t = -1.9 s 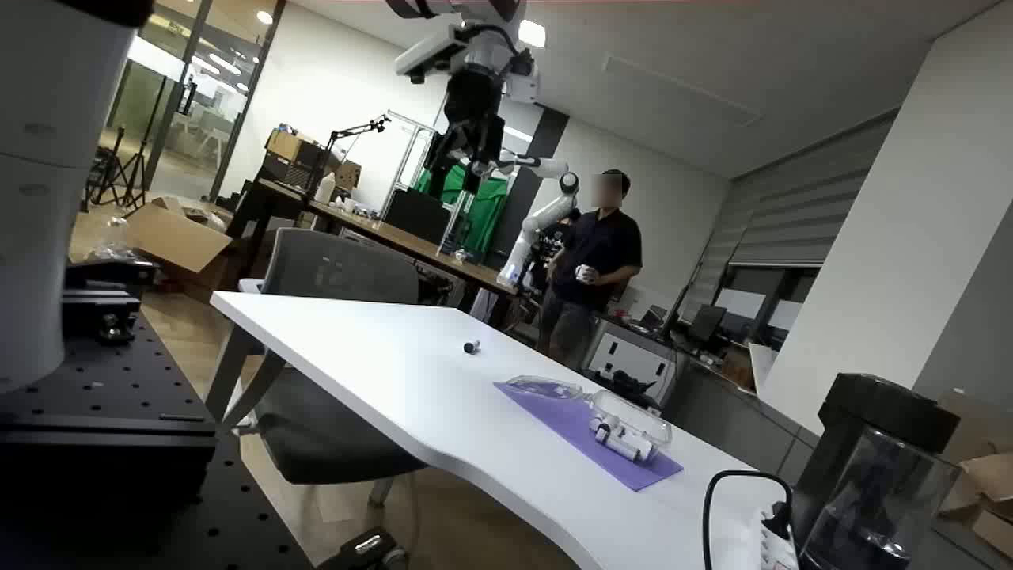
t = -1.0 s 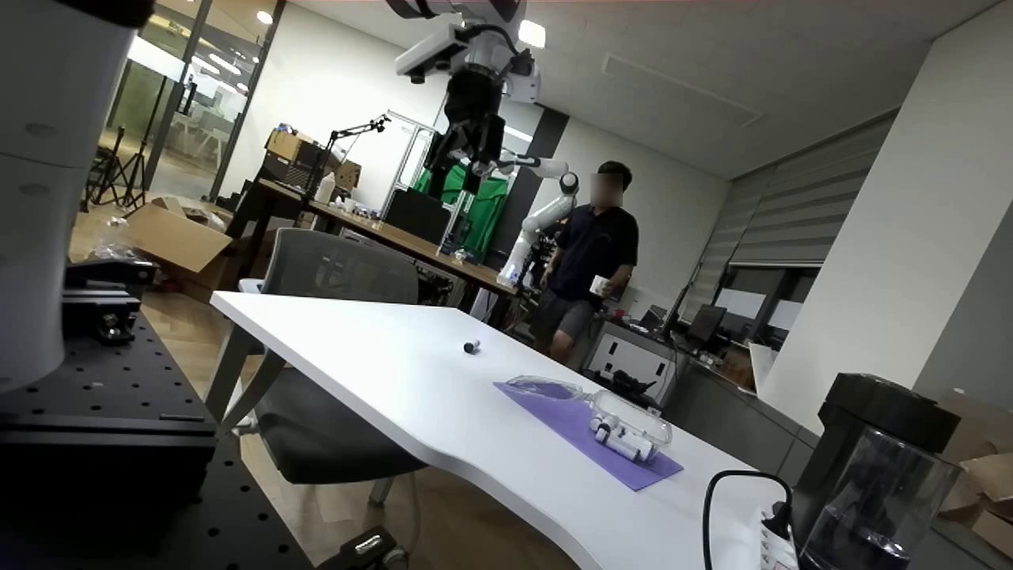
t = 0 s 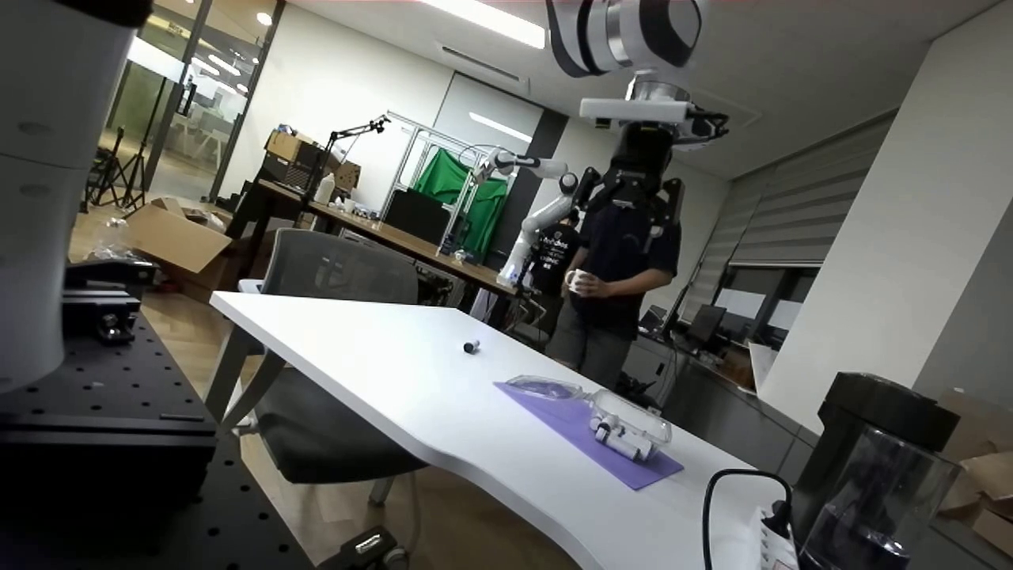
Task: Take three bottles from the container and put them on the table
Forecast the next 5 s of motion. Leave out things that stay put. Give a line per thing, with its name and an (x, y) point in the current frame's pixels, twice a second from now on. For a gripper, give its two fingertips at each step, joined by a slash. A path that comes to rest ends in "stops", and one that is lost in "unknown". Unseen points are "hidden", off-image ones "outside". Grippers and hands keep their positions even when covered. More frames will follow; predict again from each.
small white bottle with black cap: (614, 424) (614, 424) (614, 424) (614, 424) (614, 424) (614, 424) (614, 424) (614, 424) (613, 421) (612, 419) (605, 404)
gripper: (640, 251)/(586, 238) (646, 256)/(592, 243) (655, 260)/(601, 248) (697, 325)/(644, 309) (684, 384)/(636, 364) (662, 416)/(618, 394) (641, 429)/(613, 416) (624, 421)/(611, 415) (633, 426)/(603, 411) (620, 422)/(610, 417) (629, 398)/(619, 393)

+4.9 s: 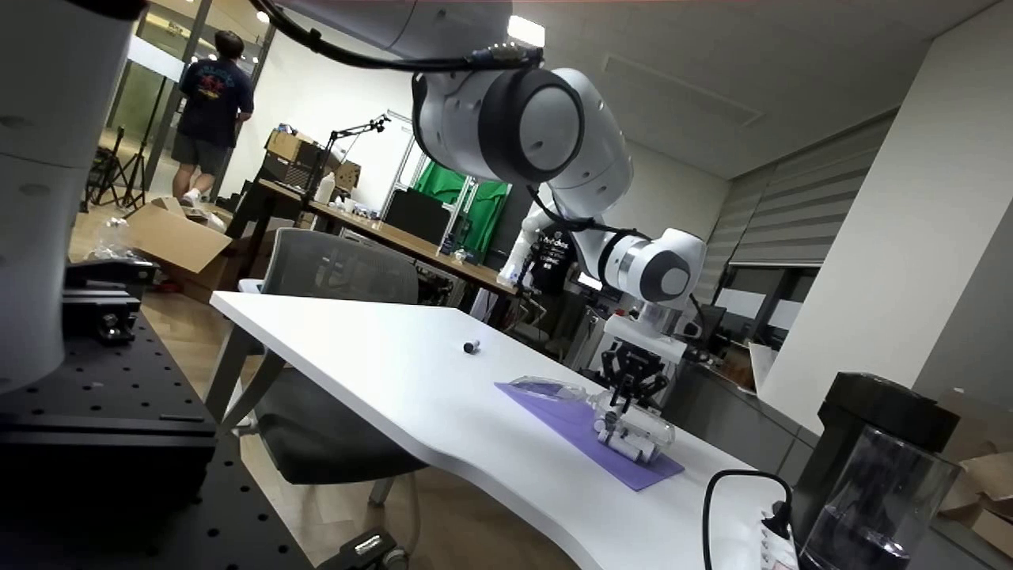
small white bottle with black cap: (611, 416) (588, 371) (545, 345) (496, 350) (483, 355) (484, 355) (486, 356) stops
gripper: (625, 410)/(615, 405) (624, 354)/(614, 349) (554, 340)/(546, 336) (497, 347)/(489, 343) (490, 350)/(483, 346) (514, 343)/(492, 332) (617, 345)/(580, 330) (682, 385)/(636, 365) (679, 396)/(633, 375) (686, 392)/(636, 376) (689, 390)/(638, 375)

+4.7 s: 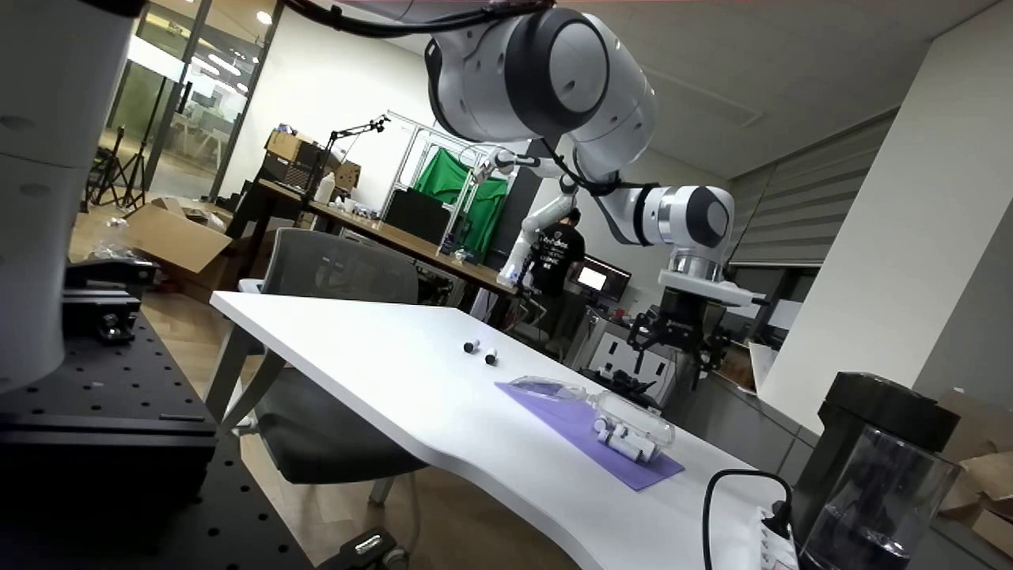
gripper: (690, 389)/(639, 374) (688, 391)/(637, 376) (681, 403)/(638, 392) (661, 413)/(630, 409) (658, 411)/(629, 408) (661, 410)/(632, 408) (673, 409)/(648, 414) (659, 405)/(636, 412) (646, 409)/(625, 417) (635, 419)/(614, 427) (627, 426)/(612, 432)

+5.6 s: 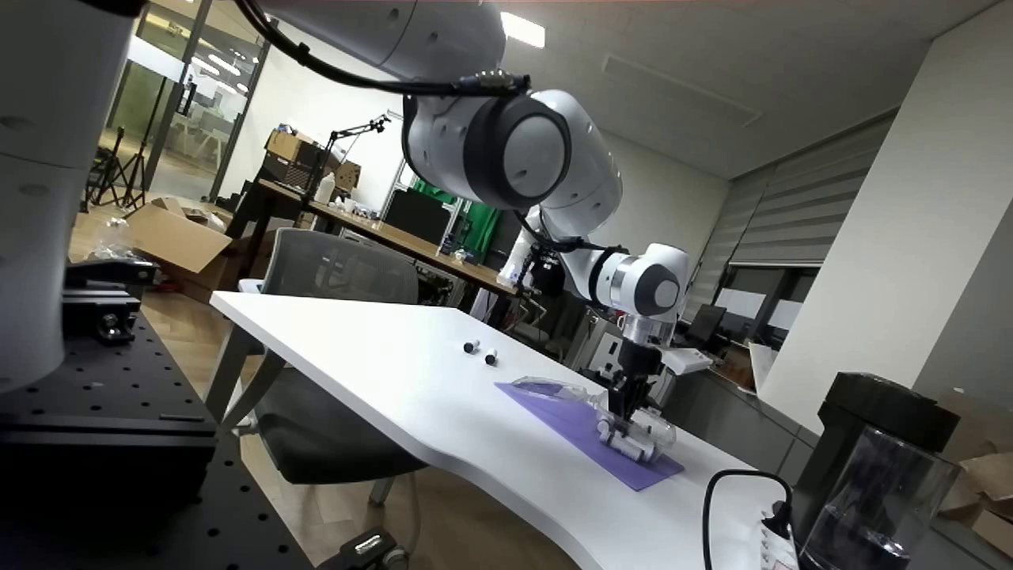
gripper: (621, 428)/(620, 429) (626, 427)/(618, 430) (633, 420)/(614, 429) (633, 421)/(612, 431) (631, 426)/(613, 436) (629, 430)/(622, 434) (627, 420)/(626, 421) (635, 404)/(629, 408) (647, 410)/(628, 419) (650, 420)/(630, 428) (642, 427)/(634, 430)

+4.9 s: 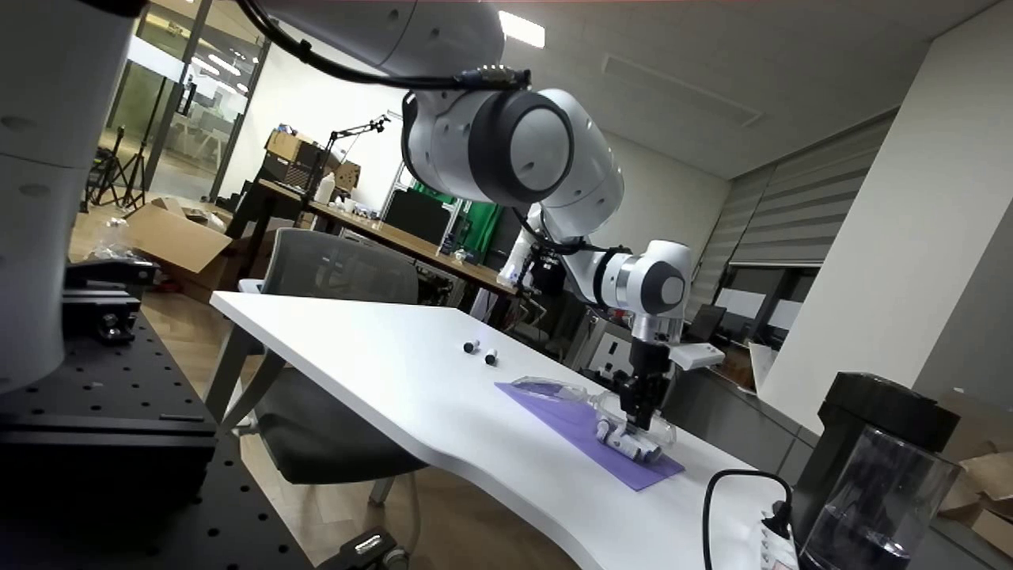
small white bottle with black cap: (644, 442) (644, 440) (641, 421) (601, 400) (561, 379) (524, 362) (507, 361) stops
gripper: (644, 426)/(632, 430) (641, 428)/(634, 430) (637, 407)/(631, 409) (607, 383)/(598, 384) (559, 357)/(551, 357) (533, 350)/(525, 349) (518, 352)/(509, 351) (537, 356)/(528, 355) (605, 380)/(598, 381) (647, 399)/(642, 401) (650, 401)/(634, 407)

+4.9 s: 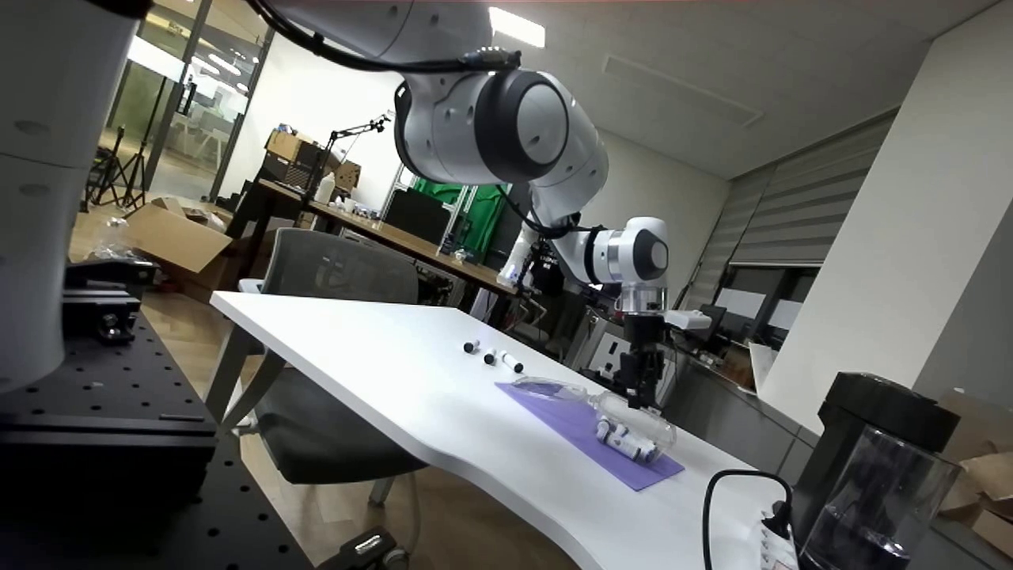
small white bottle with black cap: (641, 445) (641, 445) (641, 445) (641, 445) (641, 445) (641, 445) (641, 445) (644, 442) (643, 435) (640, 409) (614, 388)
gripper: (649, 401)/(636, 406) (654, 404)/(634, 414) (654, 413)/(632, 424) (650, 418)/(626, 430) (646, 419)/(621, 432) (645, 425)/(617, 437) (643, 429)/(625, 437) (641, 429)/(633, 433) (638, 423)/(629, 427) (636, 397)/(628, 401) (619, 377)/(612, 380)

